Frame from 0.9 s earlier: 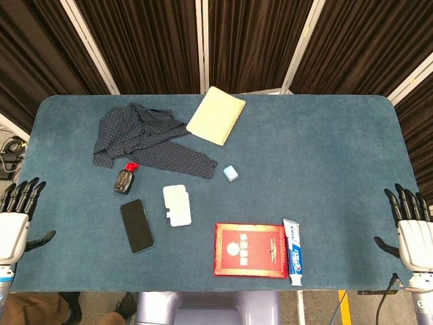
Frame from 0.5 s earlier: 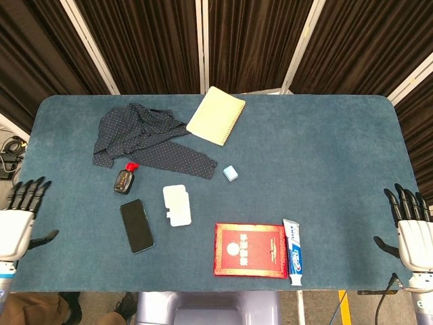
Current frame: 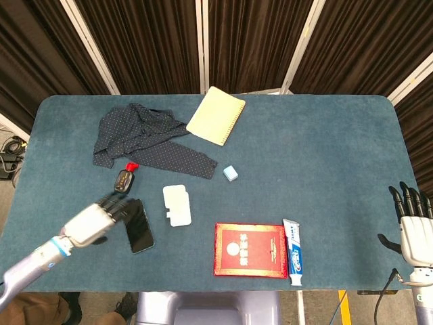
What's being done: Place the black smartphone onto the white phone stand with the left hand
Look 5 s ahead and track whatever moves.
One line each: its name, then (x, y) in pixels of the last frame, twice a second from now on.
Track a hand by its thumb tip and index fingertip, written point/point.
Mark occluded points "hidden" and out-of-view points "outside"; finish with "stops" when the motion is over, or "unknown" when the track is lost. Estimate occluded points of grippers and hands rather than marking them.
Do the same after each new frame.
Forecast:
black smartphone: (137, 226) (137, 226) (137, 226) (137, 226) (129, 221) (133, 201) (160, 181) (175, 188) stops
left robot hand: (106, 238)/(137, 211) (125, 245)/(158, 230) (126, 243)/(158, 230) (128, 240)/(156, 230) (122, 234)/(150, 224) (127, 216)/(152, 212) (152, 202)/(177, 205) (165, 207)/(191, 211) stops
right robot hand: (378, 235)/(390, 187) (380, 234)/(392, 186) (384, 234)/(396, 186) (384, 234)/(396, 186) (382, 234)/(396, 186) (382, 235)/(395, 187) (384, 234)/(398, 186) (386, 234)/(401, 186) (388, 234)/(403, 186) stops

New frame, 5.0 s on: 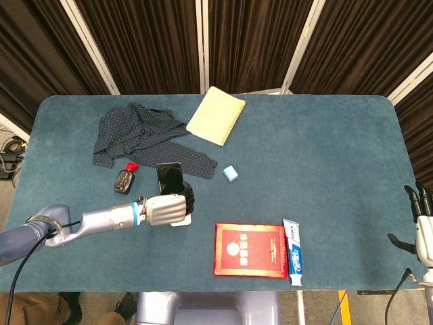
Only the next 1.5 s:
left robot hand: (162, 207)/(190, 210) (162, 206)/(191, 208) (164, 206)/(202, 202) (164, 207)/(206, 197)

